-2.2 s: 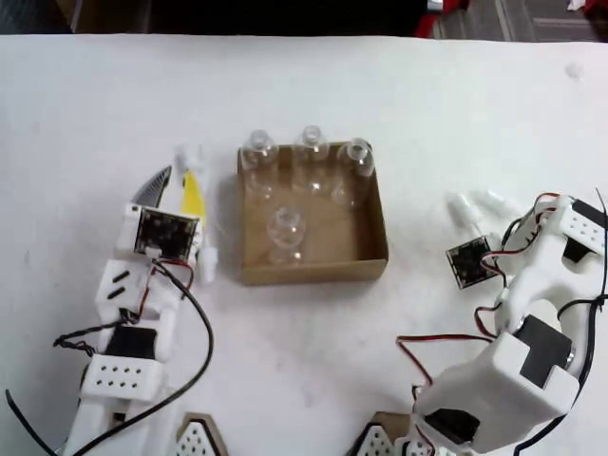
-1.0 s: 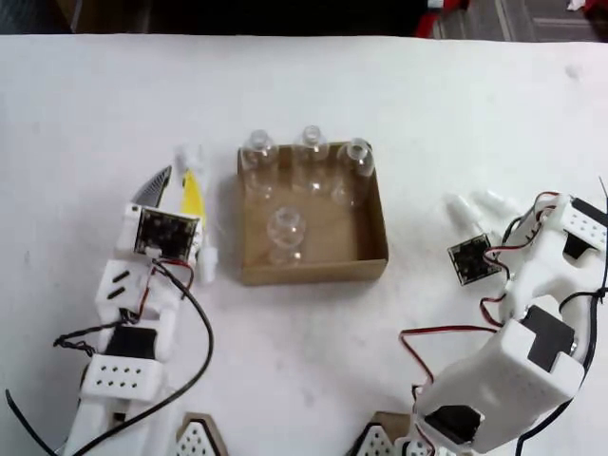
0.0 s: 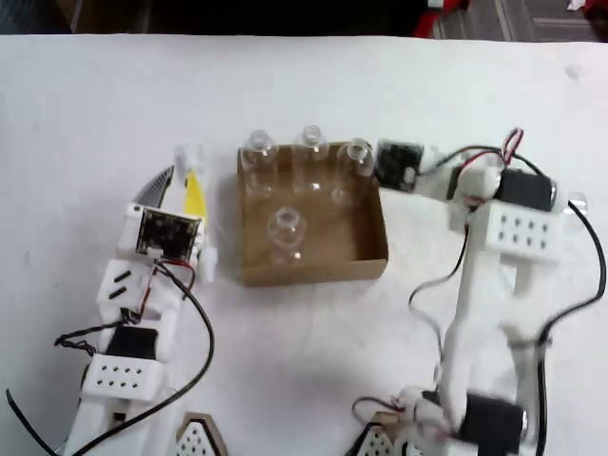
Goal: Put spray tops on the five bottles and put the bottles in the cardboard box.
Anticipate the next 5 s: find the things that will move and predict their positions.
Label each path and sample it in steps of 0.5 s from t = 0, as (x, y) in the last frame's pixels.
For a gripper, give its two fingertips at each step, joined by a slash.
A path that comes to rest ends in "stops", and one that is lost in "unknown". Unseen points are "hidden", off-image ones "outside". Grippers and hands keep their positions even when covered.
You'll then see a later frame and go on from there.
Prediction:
clear plastic bottle: (545, 200) hidden (375, 189) (350, 216) (347, 226) (350, 233) (353, 239) (357, 237) (361, 234) stops
left gripper: (174, 166)/(191, 170) (174, 166)/(191, 170) (174, 166)/(191, 170) (174, 166)/(190, 170) (174, 166)/(190, 170) (174, 166)/(190, 170) (174, 166)/(190, 170) (174, 166)/(190, 170) (174, 166)/(190, 170) (168, 165)/(185, 169) (155, 150)/(174, 155)
right gripper: (503, 205)/(509, 186) (401, 150)/(425, 147) (360, 146)/(383, 147) (335, 179)/(357, 177) (331, 190)/(354, 186) (331, 195)/(358, 189) (332, 200)/(361, 192) (393, 194)/(417, 191) (455, 188)/(473, 190) (472, 206)/(486, 211) (472, 220)/(487, 226)

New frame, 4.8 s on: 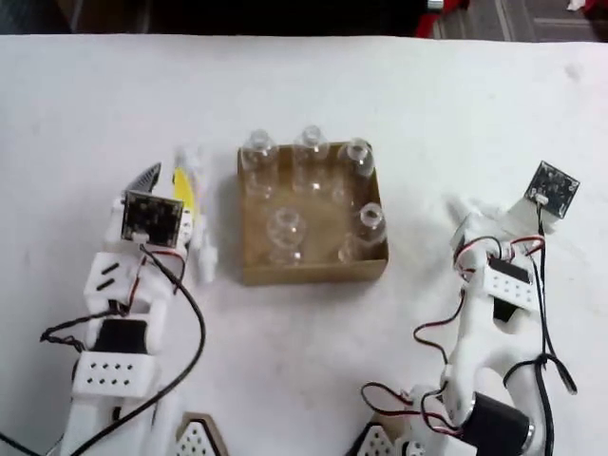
white spray top with tube: (192, 173) (192, 173) (192, 173) (192, 173) (190, 174) (186, 175) hidden hidden hidden (166, 68) (203, 56)
white spray top with tube: (198, 215) (198, 215) (198, 215) (198, 215) (198, 215) (194, 215) hidden (159, 210) hidden (159, 210) hidden
white spray top with tube: (205, 249) (205, 249) (205, 249) (205, 249) (205, 249) (204, 249) (193, 253) (186, 253) hidden (168, 254) (168, 254)
left gripper: (160, 162)/(178, 167) (148, 132)/(169, 136) (161, 125)/(184, 127) (165, 132)/(196, 133) (165, 149)/(199, 147) (170, 160)/(197, 157) (173, 146)/(193, 143) (196, 100)/(217, 98) (214, 46)/(237, 44) (180, 47)/(211, 50) (193, 44)/(227, 51)

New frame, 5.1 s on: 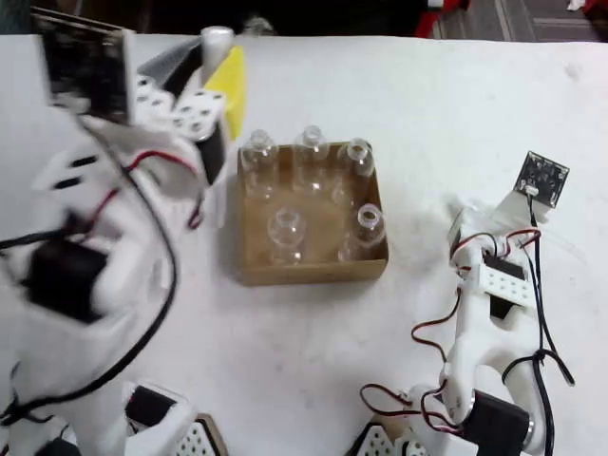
white spray top with tube: (216, 51) (234, 17) (228, 28) (232, 32) (241, 42) (239, 34) (238, 34) (239, 58) (241, 81) (256, 97) (257, 117)
left gripper: (205, 38)/(238, 46) (223, 0)/(253, 0) (218, 9)/(246, 10) (221, 13)/(248, 14) (231, 24)/(257, 26) (229, 16)/(255, 17) (227, 15)/(255, 16) (228, 39)/(254, 41) (232, 62)/(257, 65) (248, 78)/(272, 81) (250, 97)/(273, 101)

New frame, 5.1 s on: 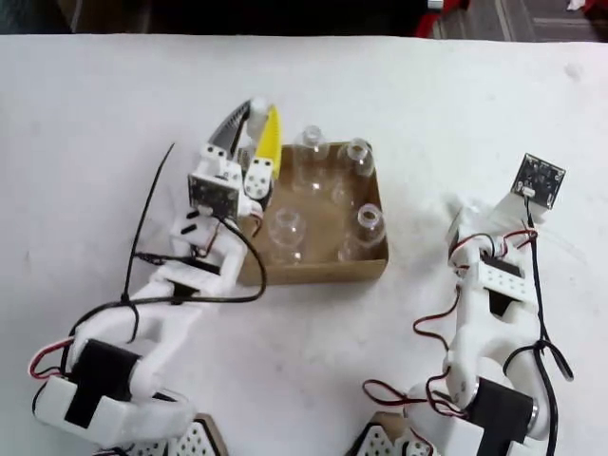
clear plastic bottle: (258, 169) (260, 170) (262, 173) (268, 183) (271, 187) stops
white spray top with tube: (257, 122) (259, 134) (262, 141) (268, 161) (270, 165) stops
left gripper: (250, 101)/(273, 105) (253, 113)/(275, 118) (254, 116)/(280, 122) (249, 116)/(294, 122) (220, 112)/(268, 115) (138, 117)/(194, 110) (122, 182)/(173, 181) (92, 227)/(137, 216) (112, 230)/(149, 189) (132, 223)/(167, 179) (143, 246)/(173, 199)

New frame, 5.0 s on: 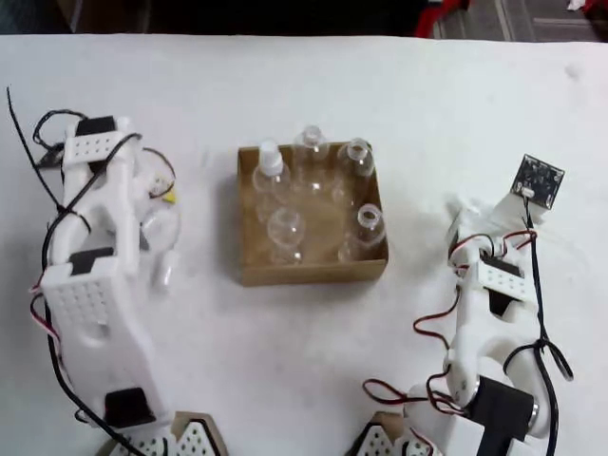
white spray top with tube: (159, 210) (156, 210) (156, 213) (157, 213) (158, 213) (159, 213) (162, 211) (151, 203) (136, 203) (131, 215) hidden
left gripper: (143, 246)/(173, 199) (128, 243)/(175, 202) (129, 237)/(143, 226) (140, 230)/(157, 210) (151, 226)/(171, 198) (157, 240)/(183, 200) (155, 247)/(184, 208) (150, 245)/(171, 205) (131, 245)/(158, 209) (89, 236)/(141, 213) (55, 216)/(82, 204)

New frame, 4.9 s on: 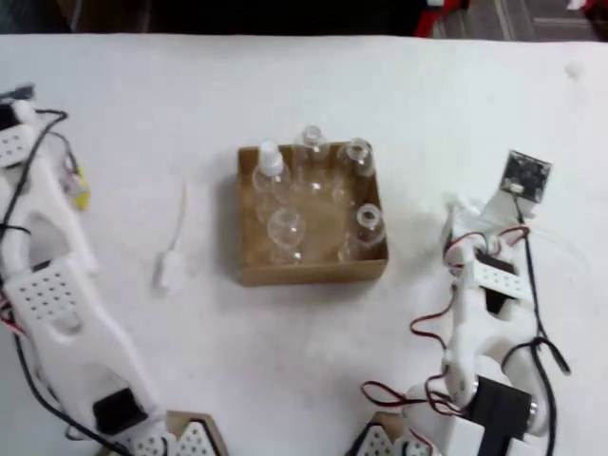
white spray top with tube: (173, 253) (173, 253) (173, 253) (173, 253) (173, 253) hidden hidden (91, 251) (91, 251) (90, 252) (91, 256)
left gripper: (55, 220)/(84, 207) (51, 193)/(73, 186) (40, 159)/(61, 153) (52, 169)/(74, 165) (106, 235)/(128, 232) (163, 269)/(181, 273) (126, 253)/(145, 256) (75, 221)/(96, 219) (40, 177)/(61, 172) (14, 143)/(35, 138) (14, 162)/(34, 156)

